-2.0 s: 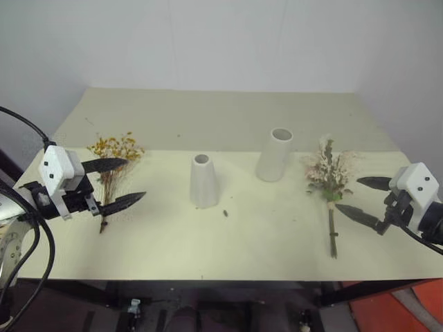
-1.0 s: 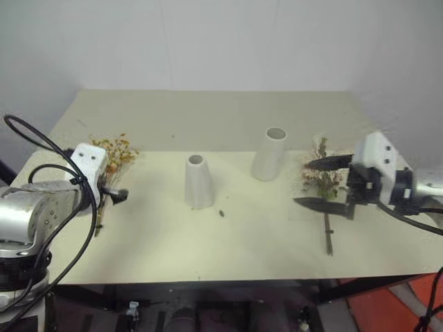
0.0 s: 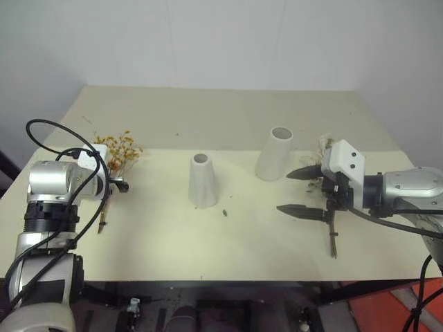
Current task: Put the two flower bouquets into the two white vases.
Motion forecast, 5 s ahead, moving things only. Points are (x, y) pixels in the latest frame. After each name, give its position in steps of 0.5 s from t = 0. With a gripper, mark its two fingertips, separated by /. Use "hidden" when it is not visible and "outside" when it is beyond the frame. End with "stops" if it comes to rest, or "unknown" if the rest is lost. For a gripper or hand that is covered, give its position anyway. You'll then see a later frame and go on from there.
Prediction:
yellow flower bouquet: (111, 173) (118, 167) (135, 126) (155, 56) (167, 41) (190, 59) (193, 59) (198, 63) (201, 73) (202, 88) (203, 101)
left gripper: (115, 185)/(118, 190) (119, 181)/(121, 185) (135, 140)/(137, 144) (165, 63)/(168, 66) (180, 46)/(183, 48) (200, 74)/(203, 77) (204, 74)/(207, 77) (207, 81)/(210, 84) (209, 95)/(212, 98) (209, 111)/(212, 115) (210, 127)/(213, 130)
right gripper: (286, 176)/(276, 207) (288, 174)/(277, 205) (290, 168)/(277, 200) (291, 169)/(276, 200) (301, 171)/(283, 201) (303, 172)/(284, 202) stops

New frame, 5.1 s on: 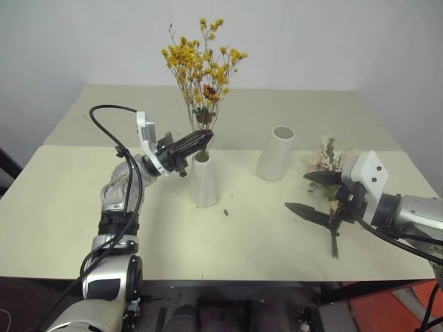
yellow flower bouquet: (204, 104) (210, 122) (201, 130) (196, 130) (196, 129) (195, 129) (192, 129) (189, 129) (187, 129) stops
pink and white flower bouquet: (331, 190) (331, 190) (331, 190) (332, 189) (334, 184) (335, 179) (350, 138) (367, 66) (339, 40) (314, 45) (298, 63)
left gripper: (210, 130)/(213, 133) (197, 133)/(207, 156) (179, 140)/(186, 173) (163, 131)/(169, 174) (150, 81)/(158, 126) (137, 32)/(147, 79) (125, 35)/(135, 77) (137, 66)/(145, 102) (145, 63)/(150, 97) stops
right gripper: (303, 176)/(284, 203) (304, 174)/(286, 202) (325, 177)/(306, 197) (346, 182)/(326, 194) (343, 184)/(328, 193) (341, 187)/(331, 192) (346, 158)/(340, 161) (355, 86)/(348, 85) (328, 56)/(321, 54) (302, 63)/(296, 62) (287, 87)/(279, 86)

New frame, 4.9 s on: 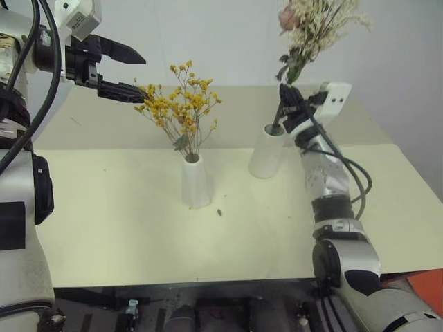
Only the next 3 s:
pink and white flower bouquet: (300, 61) (292, 72) (272, 86) (267, 87) (269, 89) (273, 91) (273, 91)
left gripper: (146, 62)/(150, 98) (143, 63)/(147, 98) (141, 68)/(145, 103) (106, 65)/(115, 101) (62, 118)/(80, 155) (73, 145)/(98, 180) (96, 152)/(118, 185)
right gripper: (287, 85)/(281, 84) (287, 97)/(270, 96) (290, 102)/(268, 105) (334, 122)/(306, 130) (358, 149)/(337, 169) (353, 163)/(336, 184) (367, 166)/(350, 190)

